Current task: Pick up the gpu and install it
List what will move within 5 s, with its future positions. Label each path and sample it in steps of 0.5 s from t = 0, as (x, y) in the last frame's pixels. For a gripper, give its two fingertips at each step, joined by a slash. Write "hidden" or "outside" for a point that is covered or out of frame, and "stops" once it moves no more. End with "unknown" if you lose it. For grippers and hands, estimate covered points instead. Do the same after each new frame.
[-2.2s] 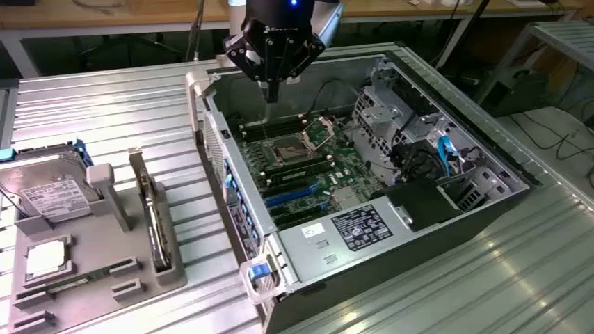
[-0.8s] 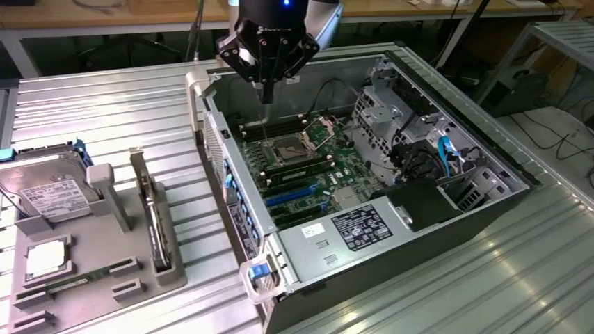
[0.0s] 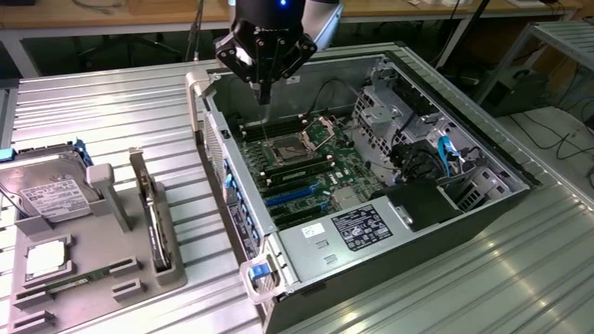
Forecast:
gripper: (264, 100)/(263, 100) (262, 100)/(261, 100) (260, 100)/(260, 100) (259, 101)/(258, 101) (258, 102)/(258, 102) (258, 102)/(258, 103) (258, 104)/(258, 104) (255, 105)/(255, 105) (251, 107)/(250, 107) (246, 108)/(245, 108) (245, 108)/(245, 108)

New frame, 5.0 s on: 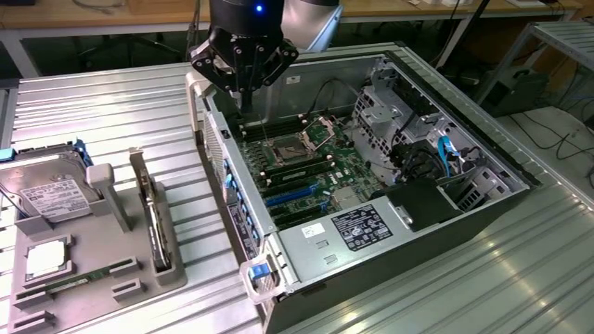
gripper: (245, 108)/(245, 108) (245, 108)/(245, 108) (245, 108)/(244, 108) (241, 109)/(241, 109) (239, 110)/(239, 110) (237, 110)/(237, 110) (234, 112)/(233, 112) (229, 115)/(228, 115) (223, 117)/(222, 117) (221, 122)/(220, 122) (220, 129)/(219, 129)

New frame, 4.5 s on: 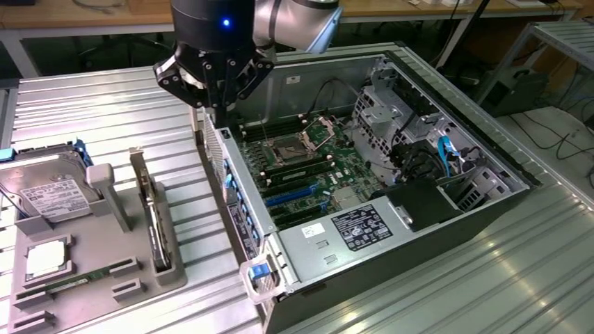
gripper: (221, 122)/(220, 122) (220, 129)/(219, 129) (215, 136)/(214, 136) (208, 142)/(207, 142) (192, 146)/(192, 146) (178, 151)/(178, 151) (166, 157)/(165, 157) (155, 162)/(154, 162) (138, 170)/(137, 170) (123, 175)/(122, 175) (112, 179)/(112, 179)

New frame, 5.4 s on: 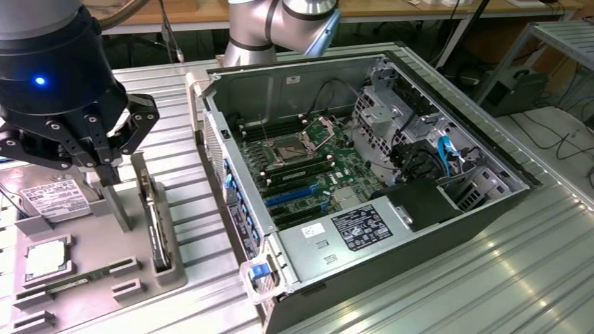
gripper: (112, 179)/(112, 179) (112, 179)/(112, 179) (113, 179)/(111, 179) (123, 176)/(101, 182) (131, 173)/(91, 184) (131, 173)/(91, 184) (134, 171)/(87, 184) (136, 166)/(90, 178) stops

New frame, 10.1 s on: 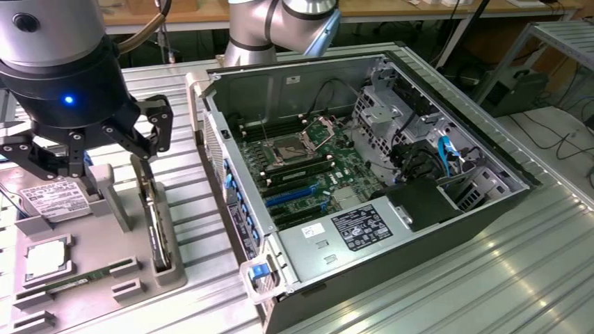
gripper: (147, 174)/(97, 188) (148, 176)/(98, 190) (148, 178)/(99, 192) (153, 178)/(104, 191) (154, 177)/(106, 191) (157, 178)/(109, 191) (158, 180)/(111, 194) (159, 183)/(113, 197) (160, 186)/(114, 199) (160, 188)/(115, 201) (161, 190)/(116, 204)

